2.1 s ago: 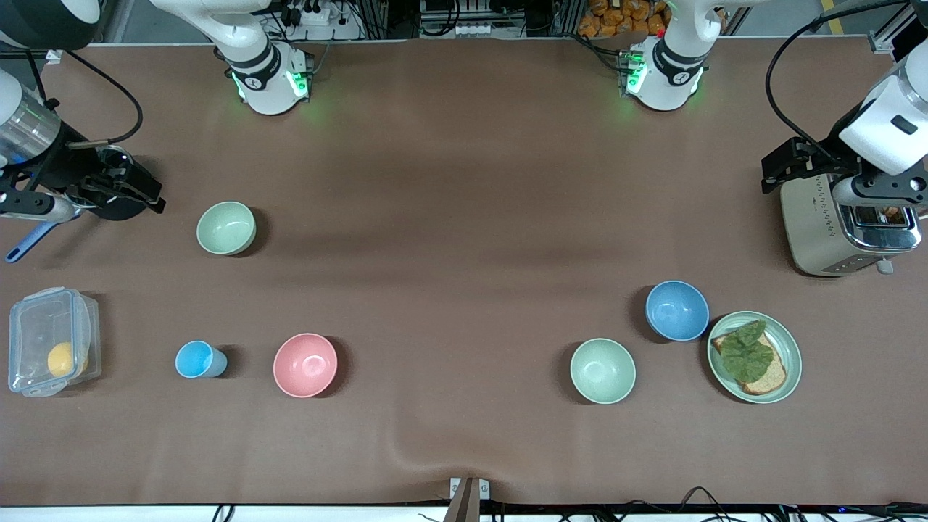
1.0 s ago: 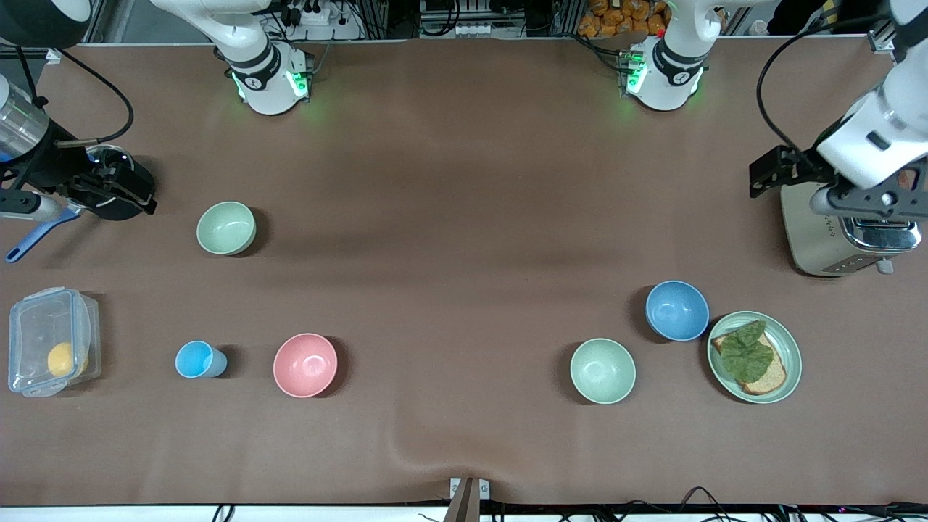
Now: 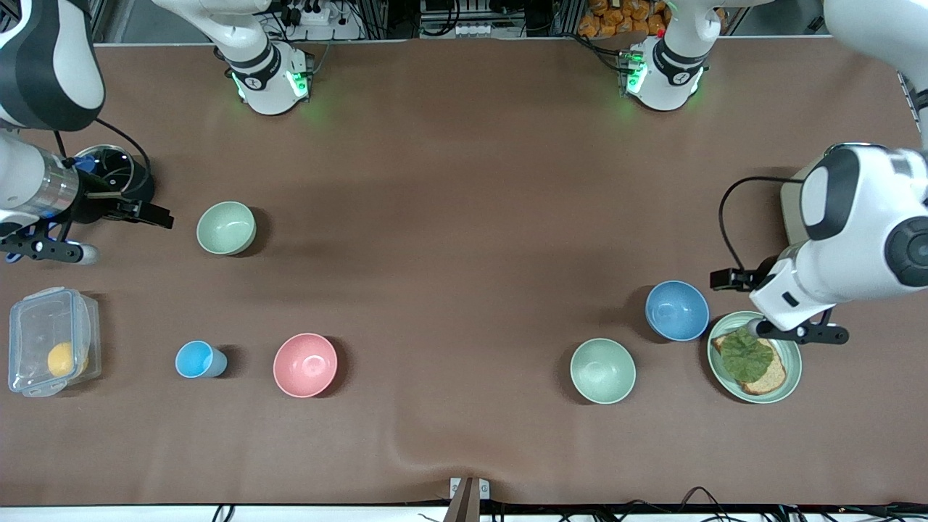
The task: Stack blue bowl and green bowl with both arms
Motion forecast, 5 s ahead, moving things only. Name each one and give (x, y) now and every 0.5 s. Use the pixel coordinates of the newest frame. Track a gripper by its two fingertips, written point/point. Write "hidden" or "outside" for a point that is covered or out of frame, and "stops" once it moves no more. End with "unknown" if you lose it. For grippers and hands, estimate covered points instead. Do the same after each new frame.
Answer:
green bowl: (226, 228) (226, 228) (226, 228) (226, 228) (226, 228) (227, 227) (243, 223) (290, 221) (337, 219) (406, 227) (446, 239)
blue bowl: (676, 310) (676, 310) (676, 310) (676, 310) (676, 310) (676, 309) (680, 310) (669, 298) (659, 286) (579, 264) (528, 250)
robot's left gripper: (717, 285)/(767, 289) (707, 303)/(752, 305) (685, 313)/(725, 314) (677, 311)/(716, 313) (676, 311)/(709, 312) (695, 312)/(699, 312) (713, 317)/(716, 317) (722, 314)/(725, 314) (681, 290)/(684, 290) (602, 264)/(605, 264) (551, 251)/(553, 250)
robot's right gripper: (122, 215)/(170, 223) (143, 216)/(186, 225) (166, 217)/(204, 223) (170, 218)/(205, 223) (175, 221)/(204, 225) (196, 224)/(206, 225) (215, 217)/(216, 217) (237, 212)/(239, 212) (313, 209)/(315, 209) (389, 212)/(390, 213) (430, 222)/(430, 223)

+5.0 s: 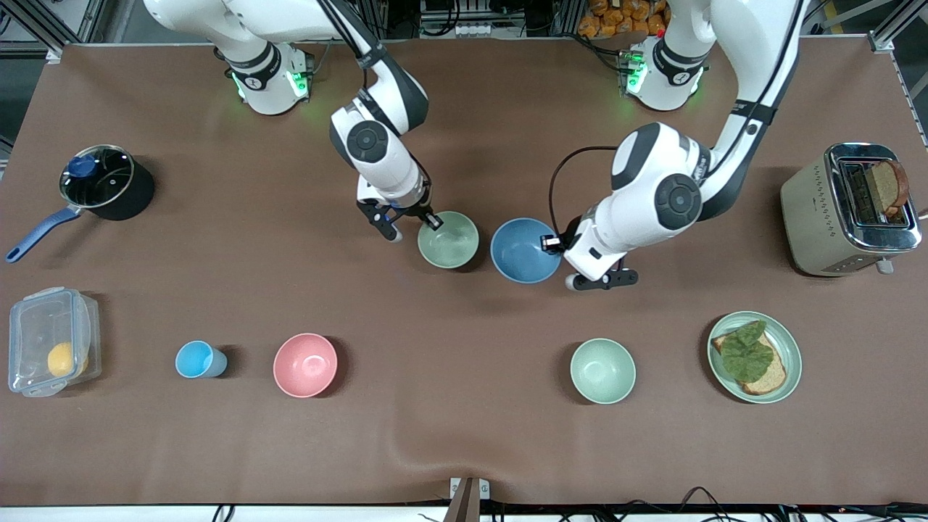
blue bowl: (525, 249) (516, 249) (503, 247) (487, 244) (470, 240) (459, 238) stops
robot's left gripper: (549, 250)/(552, 250) (539, 248)/(542, 248) (541, 250)/(544, 250) (525, 243)/(528, 243) (497, 239)/(500, 239) (483, 234)/(486, 234) (476, 232)/(480, 231) (464, 239)/(489, 235) (473, 254)/(513, 248) (500, 256)/(544, 246) (573, 252)/(622, 241)
robot's right gripper: (431, 222)/(432, 223) (436, 223)/(441, 229) (415, 215)/(433, 243) (402, 222)/(409, 258) (399, 230)/(400, 267) (411, 232)/(411, 269) (412, 232)/(412, 269) (412, 232)/(412, 269) (394, 222)/(402, 258) (337, 206)/(353, 240) (279, 193)/(302, 227)

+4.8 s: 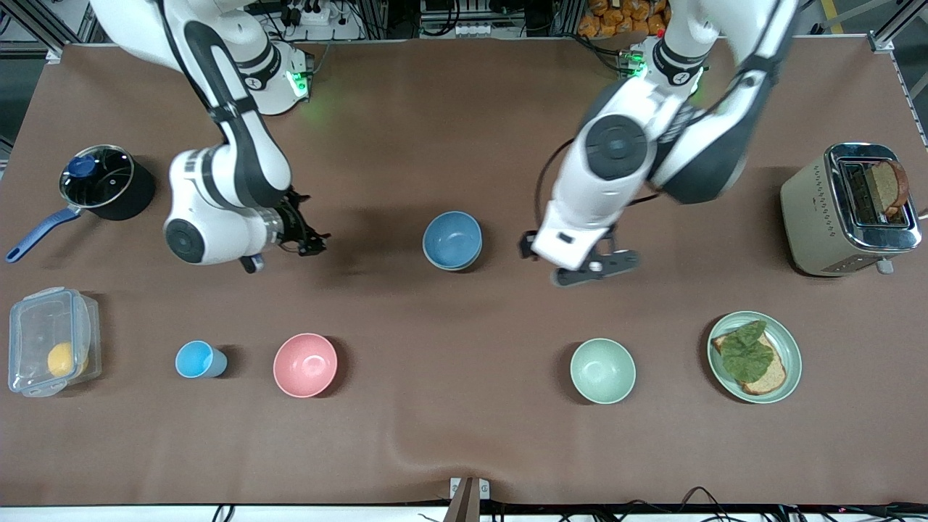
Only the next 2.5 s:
robot's left gripper: (535, 256)/(581, 244) (636, 243)/(690, 234) (674, 231)/(726, 220) (739, 216)/(796, 215) (739, 199)/(798, 202) (744, 159)/(807, 161)
robot's right gripper: (306, 199)/(326, 234) (212, 182)/(241, 212) (151, 182)/(192, 201) (128, 185)/(177, 200) (85, 165)/(142, 173) (53, 162)/(117, 161)

